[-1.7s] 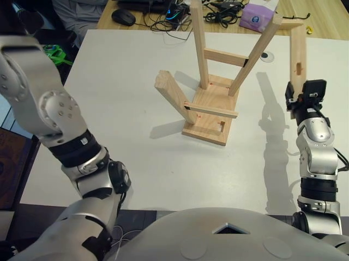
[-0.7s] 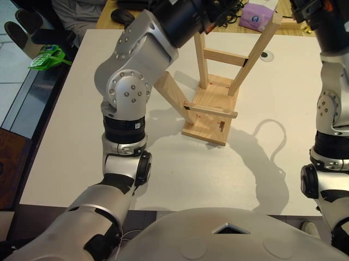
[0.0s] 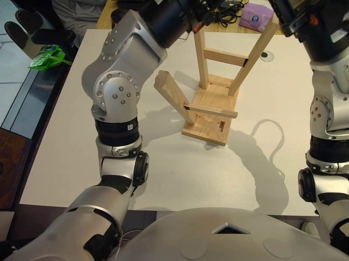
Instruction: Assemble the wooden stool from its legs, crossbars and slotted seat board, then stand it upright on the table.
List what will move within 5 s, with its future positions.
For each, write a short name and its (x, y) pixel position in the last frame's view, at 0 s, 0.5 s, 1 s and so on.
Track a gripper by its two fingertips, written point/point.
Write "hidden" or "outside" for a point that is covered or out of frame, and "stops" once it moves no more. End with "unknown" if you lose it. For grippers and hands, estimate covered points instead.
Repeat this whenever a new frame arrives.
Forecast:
wooden leg with slot: hidden hidden (258, 5) (258, 6) (243, 3) (237, 11) (243, 30) (247, 40) (245, 35) (254, 8) (274, 26)
left gripper: outside outside outside outside outside (251, 0)/(240, 0) (254, 32)/(245, 21) (258, 52)/(250, 30) (263, 42)/(256, 11) outside outside
right gripper: outside outside (234, 1)/(264, 0) (234, 2)/(265, 0) (237, 26)/(268, 0) outside outside (262, 0)/(276, 0) (278, 0)/(292, 0) outside outside

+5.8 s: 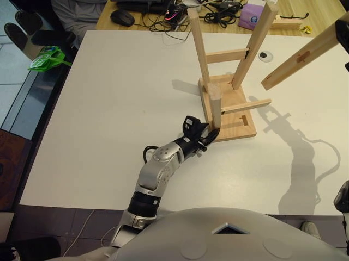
wooden stool frame with slotted seat: (228, 83) (232, 75) (235, 73) (235, 74) (234, 75) (233, 75) (233, 75) (232, 75) (228, 75) (226, 74) (226, 72)
wooden leg with slot: (306, 54) (308, 49) (303, 55) (302, 64) (303, 73) (305, 78) (301, 80) (298, 78) (291, 76) (286, 73) (287, 70)
left gripper: (220, 128)/(212, 123) (224, 118)/(216, 113) (234, 118)/(223, 112) (231, 121)/(219, 115) (224, 124)/(212, 119) (218, 126)/(206, 121) (217, 124)/(205, 120) (218, 122)/(206, 118) (218, 120)/(206, 115) (220, 115)/(208, 110) (231, 107)/(217, 99)
right gripper: (336, 21)/(348, 15) (339, 14)/(348, 10) (327, 26)/(340, 23) (327, 38)/(341, 36) (331, 48)/(345, 48) (336, 54)/(348, 55) (329, 56)/(344, 57) (322, 55)/(337, 56) (311, 52)/(325, 52) (302, 49)/(316, 48) (302, 46)/(316, 46)

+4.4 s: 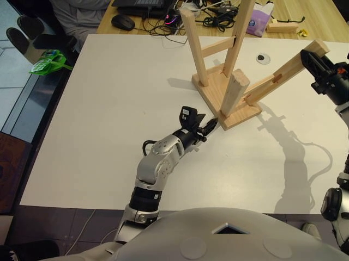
wooden stool frame with slotted seat: (225, 74) (227, 72) (225, 71) (225, 71) (225, 70) (224, 69) (222, 69) (221, 68) (220, 68) (218, 68) (216, 69)
wooden leg with slot: (286, 73) (287, 70) (285, 71) (285, 70) (284, 67) (281, 66) (278, 65) (277, 63) (275, 61) (274, 61) (270, 59)
left gripper: (218, 118)/(206, 114) (230, 105)/(216, 98) (235, 112)/(222, 101) (237, 102)/(224, 93) (237, 99)/(225, 91) (236, 98)/(224, 90) (234, 97)/(222, 89) (234, 96)/(222, 89) (233, 96)/(222, 89) (233, 97)/(221, 90) (231, 98)/(219, 90)
right gripper: (302, 50)/(316, 49) (303, 46)/(317, 46) (300, 47)/(315, 46) (300, 47)/(315, 46) (299, 44)/(314, 43) (294, 41)/(309, 40) (291, 40)/(306, 38) (288, 38)/(304, 36) (287, 36)/(303, 34) (285, 35)/(300, 33) (279, 33)/(295, 31)

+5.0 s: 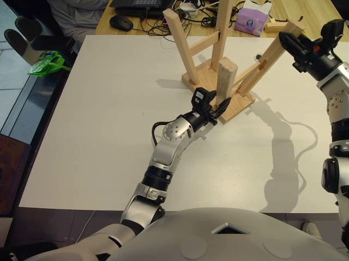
wooden stool frame with slotted seat: (216, 69) (212, 68) (209, 68) (207, 68) (205, 69) (202, 70) (201, 70) (199, 70) (200, 67) (203, 64) (203, 64)
wooden leg with slot: (270, 59) (265, 58) (260, 57) (257, 56) (255, 55) (251, 56) (249, 56) (247, 57) (247, 53) (249, 47) (249, 47)
left gripper: (231, 98)/(219, 90) (226, 97)/(214, 90) (223, 97)/(210, 89) (221, 97)/(208, 90) (219, 98)/(206, 90) (218, 99)/(205, 90) (218, 101)/(203, 90) (219, 102)/(202, 89) (219, 103)/(201, 89) (217, 108)/(199, 92) (205, 123)/(189, 110)
right gripper: (279, 33)/(295, 31) (272, 31)/(289, 29) (267, 29)/(283, 28) (263, 29)/(280, 27) (260, 28)/(276, 26) (254, 31)/(271, 28) (247, 41)/(265, 36) (240, 52)/(260, 43) (240, 62)/(260, 53) (247, 73)/(264, 65) (236, 107)/(248, 92)

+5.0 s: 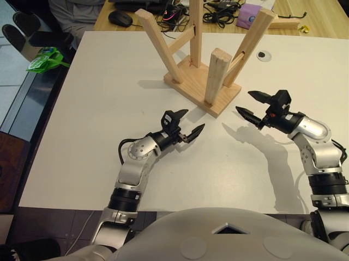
wooden stool frame with slotted seat: (203, 64) (203, 64) (203, 64) (215, 77) (227, 90) (234, 96) (237, 98) (240, 100) (240, 102) (240, 101) (238, 89)
wooden leg with slot: (249, 47) (249, 47) (249, 46) (234, 48) (219, 50) (213, 53) (213, 55) (214, 58) (213, 59) (216, 59) (216, 57)
left gripper: (205, 123)/(189, 110) (208, 120)/(191, 106) (209, 118)/(193, 104) (206, 116)/(189, 103) (203, 114)/(186, 101) (200, 116)/(185, 104) (196, 120)/(185, 111) (192, 123)/(186, 117) (192, 128)/(190, 126) (188, 127)/(187, 125) (183, 117)/(182, 114)
right gripper: (236, 107)/(248, 92) (215, 109)/(223, 94) (212, 103)/(219, 94) (226, 115)/(234, 105) (240, 127)/(249, 116) (251, 134)/(259, 124) (261, 136)/(266, 130) (272, 139)/(273, 136) (269, 140)/(270, 137) (269, 145)/(270, 142) (267, 142)/(269, 139)

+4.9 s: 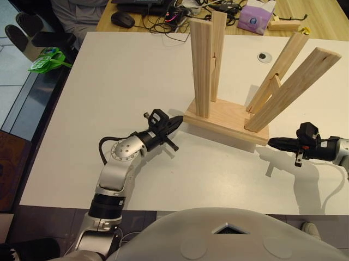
wooden stool frame with slotted seat: (238, 90) (238, 85) (236, 82) (233, 86) (232, 90) (235, 92) (240, 95) (243, 98) (242, 97) (235, 88) (232, 67)
wooden leg with slot: (216, 56) (216, 60) (213, 69) (208, 83) (206, 89) (207, 91) (207, 94) (207, 97) (206, 96) (204, 95) hidden
left gripper: (183, 119)/(182, 116) (181, 110)/(179, 108) (178, 102)/(177, 99) (177, 96)/(176, 93) (173, 105)/(171, 102) (176, 115)/(174, 113) (186, 122)/(184, 119) (194, 127)/(192, 125) (192, 125)/(191, 123) (183, 118)/(182, 115) (176, 101)/(174, 99)
right gripper: (267, 143)/(269, 140) (268, 138)/(270, 135) (270, 130)/(271, 127) (271, 123)/(273, 120) (279, 131)/(280, 129) (281, 137)/(282, 135) (275, 136)/(276, 134) (270, 136)/(272, 133) (269, 137)/(270, 134) (265, 134)/(266, 131) (269, 117)/(270, 114)

